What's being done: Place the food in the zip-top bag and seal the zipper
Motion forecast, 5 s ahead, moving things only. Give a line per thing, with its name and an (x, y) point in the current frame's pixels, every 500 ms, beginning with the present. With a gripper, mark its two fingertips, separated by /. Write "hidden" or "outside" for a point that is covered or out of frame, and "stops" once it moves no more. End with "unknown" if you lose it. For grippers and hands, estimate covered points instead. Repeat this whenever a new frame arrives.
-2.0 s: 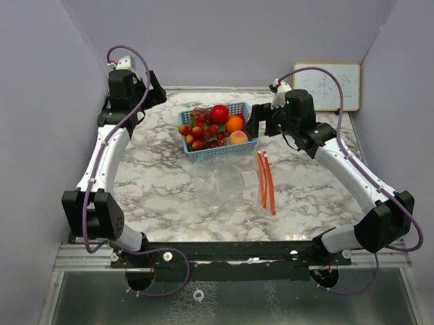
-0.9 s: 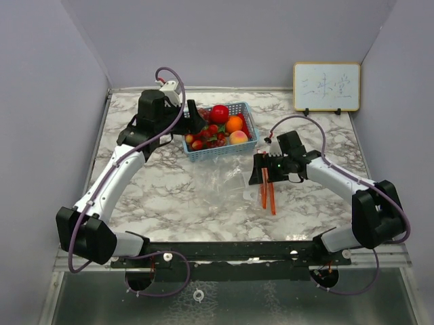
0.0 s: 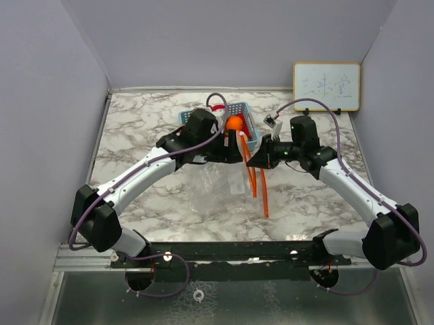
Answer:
clear zip-top bag with orange zipper: (221, 177) (220, 177) (214, 176) (214, 175) (215, 173) (216, 173) (220, 171) (227, 168) (234, 164) (231, 164) (221, 169)
clear zip-top bag with orange zipper: (230, 188) (230, 188) (230, 188) (230, 188) (233, 189) (234, 189) (236, 189) (249, 185) (268, 179) (275, 176) (275, 176)
robot's left gripper: (226, 157)/(242, 159) (234, 155)/(250, 154) (241, 155)/(241, 155) (237, 150)/(237, 150) (237, 147)/(237, 147) (236, 146)/(236, 146) (239, 143)/(239, 143) (215, 143)/(219, 142) (218, 139)/(234, 137) (221, 146)/(234, 144) (217, 152)/(217, 152)
robot's right gripper: (247, 163)/(248, 163) (245, 163)/(246, 163) (246, 162)/(247, 161) (249, 154)/(256, 152) (244, 157)/(251, 156) (245, 151)/(253, 150) (239, 155)/(244, 155) (252, 146)/(253, 146) (236, 139)/(237, 139) (237, 131)/(238, 130) (243, 128)/(244, 128)

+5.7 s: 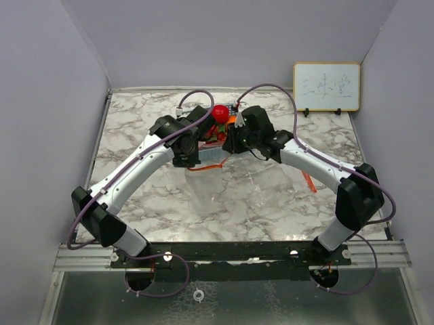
clear zip-top bag with orange zipper: (207, 176) (195, 179) (183, 181) (172, 180) (161, 179) (166, 175) (179, 165) (192, 160) (199, 157) (201, 153) (203, 150)
bunch of red-yellow lychees with leaves: (198, 134) (198, 134) (198, 134) (198, 134) (198, 134) (203, 125) (213, 107) (222, 110) (211, 134) (215, 143) (225, 137)
robot's left gripper: (187, 166)/(187, 166) (183, 166)/(183, 166) (169, 167)/(169, 167) (160, 169)/(160, 169) (156, 164)/(156, 164) (159, 163)/(159, 163) (174, 146)/(174, 146) (192, 150)/(192, 150) (198, 144)/(198, 144) (201, 137)/(201, 137) (210, 136)/(210, 136)
robot's right gripper: (224, 146)/(228, 145) (217, 141)/(230, 135) (208, 121)/(224, 115) (201, 139)/(213, 135) (201, 141)/(203, 141) (207, 125)/(208, 124) (224, 108)/(226, 108) (234, 114)/(236, 113) (225, 136)/(225, 136) (224, 147)/(225, 146) (233, 137)/(235, 137)

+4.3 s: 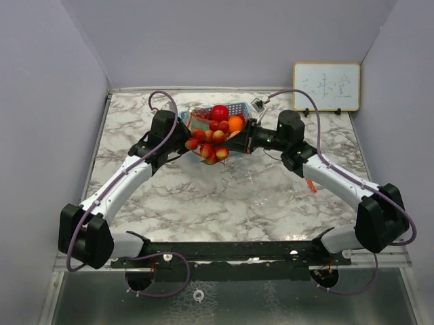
clear zip-top bag with orange zipper: (201, 154) (201, 150) (207, 150) (210, 155) (210, 155) (207, 159) (204, 160) (205, 160) (210, 163) stops
bunch of red-yellow lychees with leaves: (210, 142) (222, 144) (230, 126) (231, 121) (231, 132) (230, 138) (228, 141) (227, 143) (228, 145) (229, 150) (230, 150)
robot's left gripper: (201, 141)/(201, 141) (205, 138)/(205, 138) (227, 136)/(227, 136) (224, 149)/(224, 149) (224, 147)/(224, 147) (228, 144)/(228, 144) (225, 137)/(225, 137) (228, 139)/(228, 139) (228, 147)/(228, 147) (230, 148)/(230, 148) (232, 146)/(232, 146)
robot's right gripper: (222, 144)/(223, 144) (230, 148)/(232, 148) (235, 126)/(237, 126) (234, 118)/(236, 118) (234, 137)/(236, 136) (230, 146)/(232, 145) (227, 147)/(228, 146) (220, 146)/(227, 142) (222, 140)/(236, 132) (252, 134)/(265, 132) (251, 155)/(261, 156)

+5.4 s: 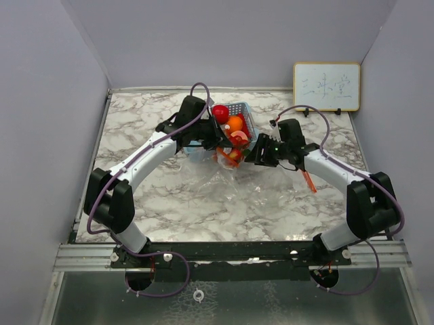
clear zip-top bag with orange zipper: (212, 166) (212, 166) (213, 166) (233, 149) (242, 140) (239, 148) (232, 148) (209, 139) (184, 147) (176, 153) (169, 158)
bunch of red-yellow lychees with leaves: (230, 150) (230, 150) (230, 149) (234, 129) (237, 124) (237, 148) (232, 161) (202, 154) (171, 162) (167, 165) (164, 167)
robot's left gripper: (233, 146)/(233, 146) (234, 146)/(234, 146) (234, 146)/(234, 146) (232, 143)/(232, 143) (221, 133)/(221, 133) (215, 146)/(215, 146) (216, 132)/(216, 132) (191, 130)/(191, 130) (168, 136)/(168, 136) (149, 151)/(149, 151) (152, 145)/(152, 145)
robot's right gripper: (246, 160)/(255, 162) (241, 157)/(248, 161) (239, 155)/(241, 156) (244, 139)/(244, 139) (260, 112)/(260, 112) (259, 127)/(260, 126) (258, 136)/(259, 136) (244, 114)/(258, 109) (226, 113)/(240, 110) (212, 109)/(228, 105) (213, 112)/(229, 111)

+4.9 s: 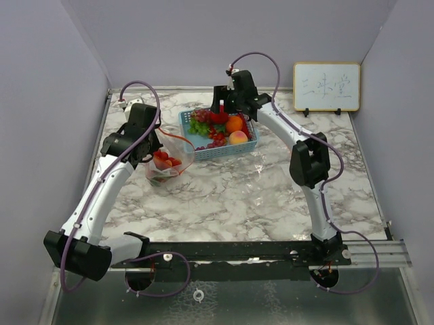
bunch of red grapes: (201, 115) (201, 117) (200, 118) (200, 118) (201, 118) (201, 112) (191, 131) (183, 154) (179, 164) (176, 169) (175, 169)
bunch of green grapes: (199, 127) (197, 128) (196, 129) (196, 129) (195, 129) (196, 132) (197, 135) stops
robot's left gripper: (151, 144)/(151, 144) (149, 147)/(149, 147) (145, 151)/(145, 151) (144, 151)/(144, 151) (145, 151)/(145, 151) (148, 150)/(148, 150) (156, 152)/(156, 152) (160, 149)/(160, 149) (160, 147)/(160, 147) (154, 151)/(154, 151) (154, 151)/(154, 151)
robot's right gripper: (211, 110)/(228, 109) (203, 117)/(219, 112) (192, 114)/(207, 106) (188, 122)/(201, 113) (195, 117)/(197, 115) (200, 104)/(201, 103) (190, 120)/(190, 119) (180, 136)/(180, 135) (174, 147)/(181, 140) (194, 109)/(210, 103) (195, 142)/(210, 138)

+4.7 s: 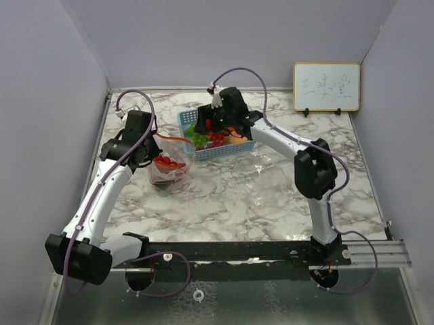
bunch of red grapes: (175, 169) (175, 169) (175, 169) (175, 169) (175, 169) (175, 170) (174, 171) (172, 172) (167, 174) stops
bunch of green grapes: (197, 135) (196, 135) (198, 131) (200, 127) (197, 122) (187, 137) (182, 150) (177, 159) (172, 162) stops
robot's right gripper: (194, 130)/(209, 125) (193, 136)/(208, 131) (195, 137)/(203, 134) (203, 125)/(205, 125) (208, 116)/(209, 115) (181, 149)/(182, 147) (177, 150)/(190, 137) (202, 113)/(222, 106) (209, 145)/(222, 140) (210, 147)/(218, 144) (210, 134)/(211, 133)

